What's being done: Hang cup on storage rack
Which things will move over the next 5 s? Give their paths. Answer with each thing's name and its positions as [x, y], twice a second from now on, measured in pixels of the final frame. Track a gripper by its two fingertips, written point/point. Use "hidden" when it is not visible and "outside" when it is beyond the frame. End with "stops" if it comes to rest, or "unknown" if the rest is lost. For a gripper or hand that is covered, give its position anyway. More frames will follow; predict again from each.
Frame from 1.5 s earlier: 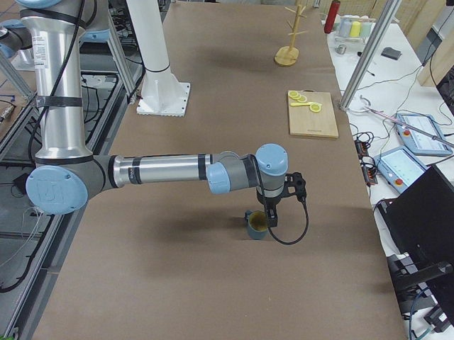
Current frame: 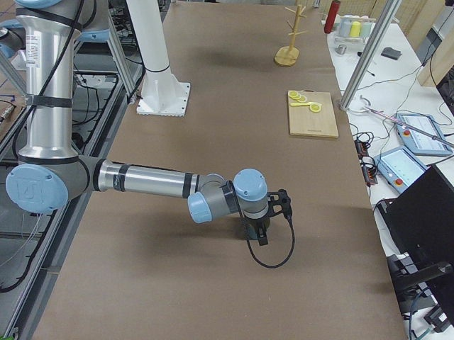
dark teal cup with yellow inside: [257, 225] [257, 225] [257, 225] [257, 224] [258, 221] [262, 185] [261, 136] [255, 99] [253, 96] [251, 92] [250, 91]
robot's right gripper: [257, 216]/[263, 240] [257, 219]/[262, 243] [262, 223]/[267, 247] [259, 221]/[264, 243] [261, 227]/[263, 235] [269, 195]/[269, 196] [263, 137]/[263, 138] [252, 97]/[252, 97] [250, 91]/[250, 92] [251, 87]/[249, 94] [254, 78]/[250, 92]

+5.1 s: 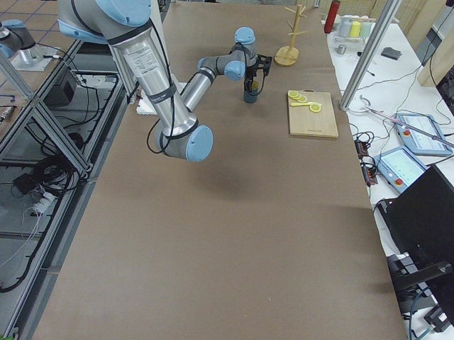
robot's left gripper: outside/[264, 0] [270, 18]/[271, 20] [270, 40]/[270, 41] [270, 45]/[265, 47] [271, 48]/[261, 52] [266, 57]/[253, 61] [263, 66]/[249, 68] [263, 73]/[251, 75] [257, 78]/[246, 79] [255, 80]/[248, 81] [254, 81]/[250, 82]
robot's right gripper: [256, 82]/[252, 96] [265, 113]/[264, 128] [271, 136]/[271, 153] [274, 147]/[275, 164] [275, 156]/[276, 174] [276, 165]/[278, 184] [279, 171]/[280, 190] stops

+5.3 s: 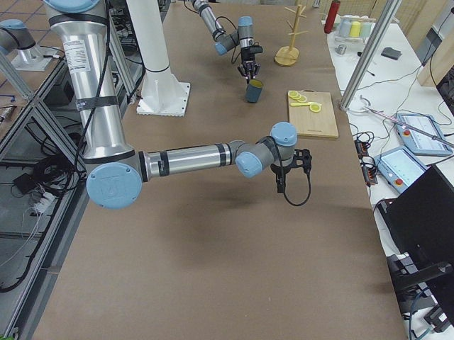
dark teal cup with yellow inside: [253, 91] [265, 72] [278, 53] [285, 41] [292, 31] [300, 24] [305, 19] [306, 18] [305, 19] stops
robot's left gripper: [253, 81]/[250, 81] [260, 69]/[258, 69] [271, 49]/[270, 49] [280, 32]/[280, 30] [285, 25]/[287, 22] [294, 20]/[296, 16] [300, 14]/[302, 10] [302, 11]/[304, 8] [301, 13]/[303, 9] [299, 14]/[301, 10] [296, 16]/[301, 7]

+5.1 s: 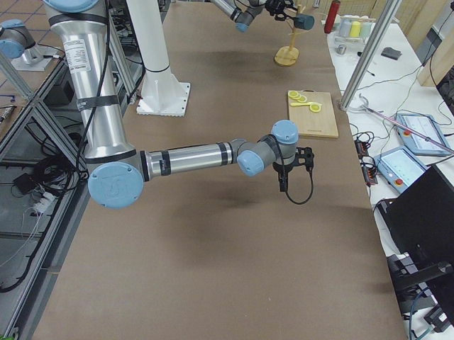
robot's left gripper: [294, 17]/[300, 5] [284, 14]/outside [274, 15]/[279, 1] [278, 11]/[278, 5] outside/[283, 1] outside outside outside outside outside outside
robot's right gripper: [282, 170]/[283, 189] [282, 169]/[283, 189] [282, 170]/[283, 189] [283, 170]/[285, 190] [285, 172]/[288, 191] [286, 172]/[288, 191] [285, 173]/[288, 192] [284, 173]/[287, 192] [285, 176]/[285, 198] [277, 194]/[278, 219] [274, 198]/[276, 223]

